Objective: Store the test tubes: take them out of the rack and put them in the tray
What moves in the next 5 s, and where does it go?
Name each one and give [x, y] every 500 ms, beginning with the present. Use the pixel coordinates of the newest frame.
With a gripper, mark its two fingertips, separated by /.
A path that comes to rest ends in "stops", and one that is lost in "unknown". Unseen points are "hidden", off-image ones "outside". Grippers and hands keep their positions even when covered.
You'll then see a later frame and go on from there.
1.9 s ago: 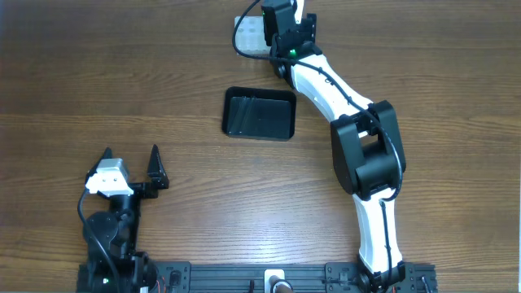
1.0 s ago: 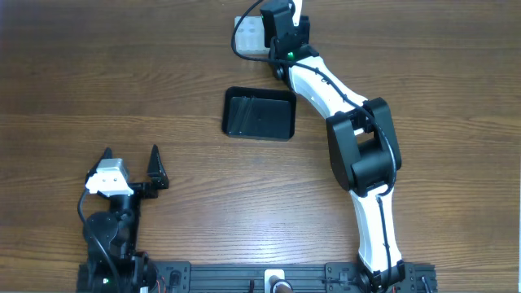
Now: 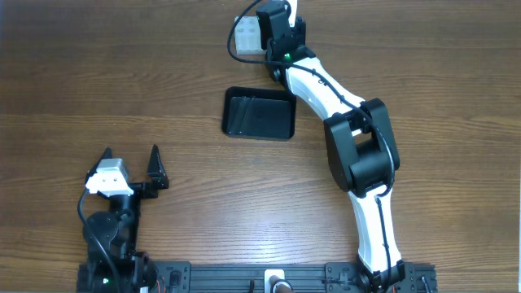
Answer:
clear test tube: [276, 24] [276, 24] hidden hidden hidden hidden [269, 117] [273, 119] [272, 121] stops
robot's right gripper: [284, 19]/[287, 19] [284, 19]/[287, 19] [285, 7]/[288, 7] outside [277, 38]/[280, 38] [270, 82]/[273, 82] [272, 94]/[275, 94] [275, 97]/[278, 98] [275, 98]/[277, 98] stops

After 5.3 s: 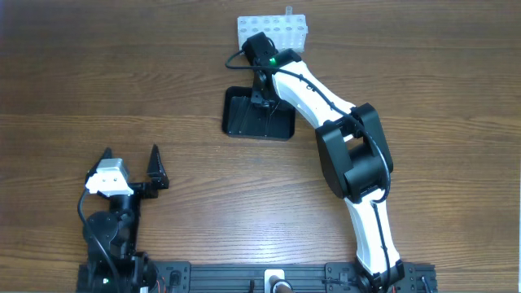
clear test tube: [268, 121] [274, 116] [278, 117] [281, 119] stops
clear test tube: [288, 22] hidden hidden hidden hidden hidden hidden hidden [266, 65] [265, 87] [263, 111]
robot's right gripper: [268, 100]/[280, 102] [256, 58]/[277, 60] [278, 5]/[307, 6] [274, 10]/[301, 8] [272, 7]/[299, 5] [283, 11]/[288, 10] [283, 9]/[287, 8] outside [265, 34]/[269, 34] [268, 67]/[272, 67] [263, 91]/[268, 91]

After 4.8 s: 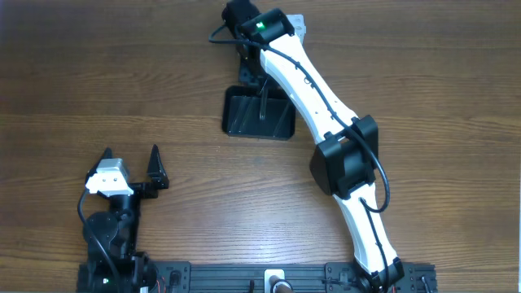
clear test tube: [264, 103] [263, 114] [264, 118] [267, 119] [272, 118] [277, 117] stops
robot's right gripper: [264, 82]/[268, 83] [264, 95]/[269, 95] [264, 101]/[269, 101] [262, 105]/[271, 105] [257, 101]/[275, 102] [259, 70]/[302, 66] [304, 93]/[357, 85] [342, 143]/[394, 139] [336, 113]/[386, 106] [365, 122]/[413, 126] [375, 141]/[422, 149]

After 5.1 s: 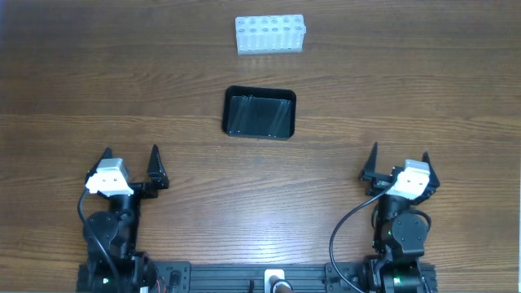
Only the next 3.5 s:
robot's right gripper: [378, 145]/[424, 153] [383, 146]/[429, 156] [367, 147]/[413, 151] stops

